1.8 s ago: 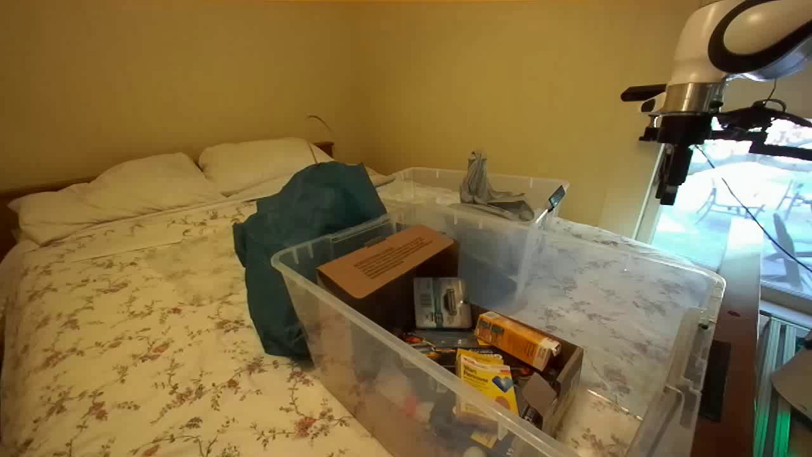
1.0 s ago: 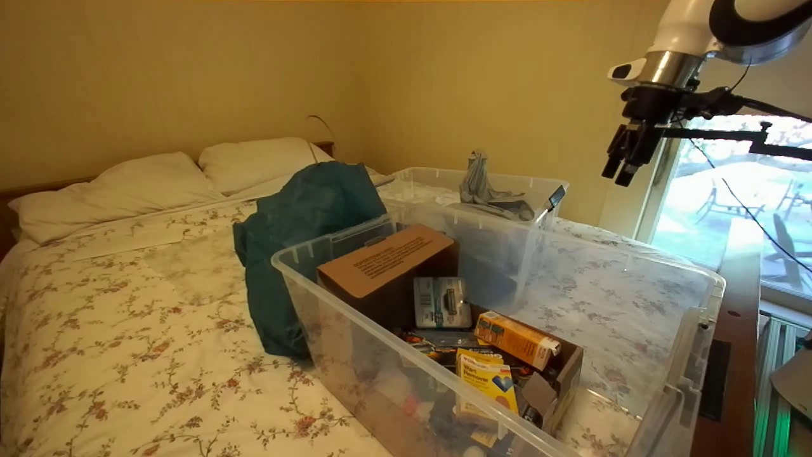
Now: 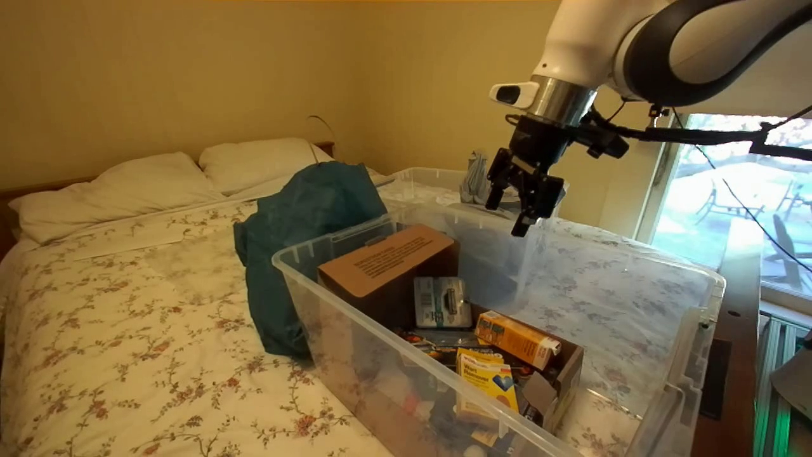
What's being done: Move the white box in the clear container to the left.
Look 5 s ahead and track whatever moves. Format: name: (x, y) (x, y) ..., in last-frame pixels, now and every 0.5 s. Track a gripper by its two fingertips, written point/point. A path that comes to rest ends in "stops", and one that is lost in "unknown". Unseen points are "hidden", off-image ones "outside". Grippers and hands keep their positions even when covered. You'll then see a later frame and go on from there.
gripper: (492, 208)/(516, 233) (485, 215)/(505, 239) (465, 248)/(477, 271) (451, 256)/(464, 284) (448, 265)/(461, 295) (436, 279)/(448, 309) (440, 275)/(450, 305) (445, 283)/(452, 303) (445, 284)/(447, 289) (453, 272)/(454, 272) (444, 276)/(446, 285)

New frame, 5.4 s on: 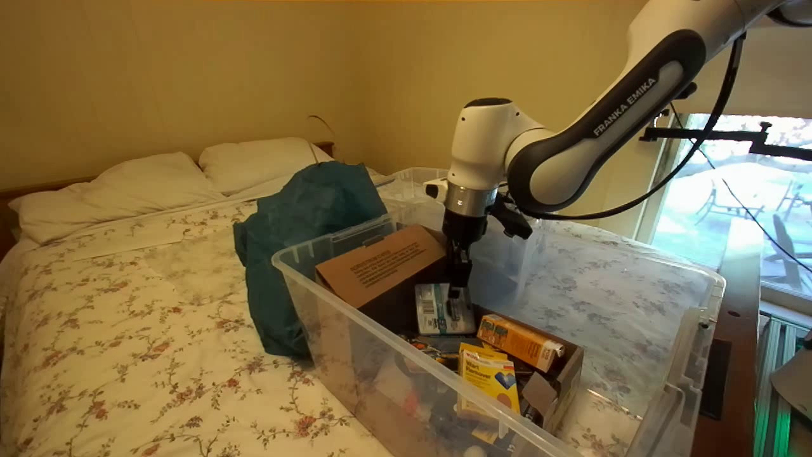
white box with teal stripe: (444, 308) (441, 308) (438, 308) (432, 308) (440, 305) (446, 312) (448, 326) (429, 321) (429, 335) stops
small yellow box: (487, 382) (487, 382) (486, 382) (492, 379) (495, 379) (495, 380) (495, 381) (496, 380) (498, 379) (500, 376) (501, 370)
gripper: (449, 276)/(452, 296) (459, 287)/(463, 308) (464, 295)/(465, 302) (458, 296)/(458, 297) (470, 284)/(471, 284) (496, 305)/(498, 305) (482, 313)/(483, 314) (463, 310)/(465, 310) (461, 316)/(462, 316) (469, 335)/(471, 337) (456, 299)/(458, 304)

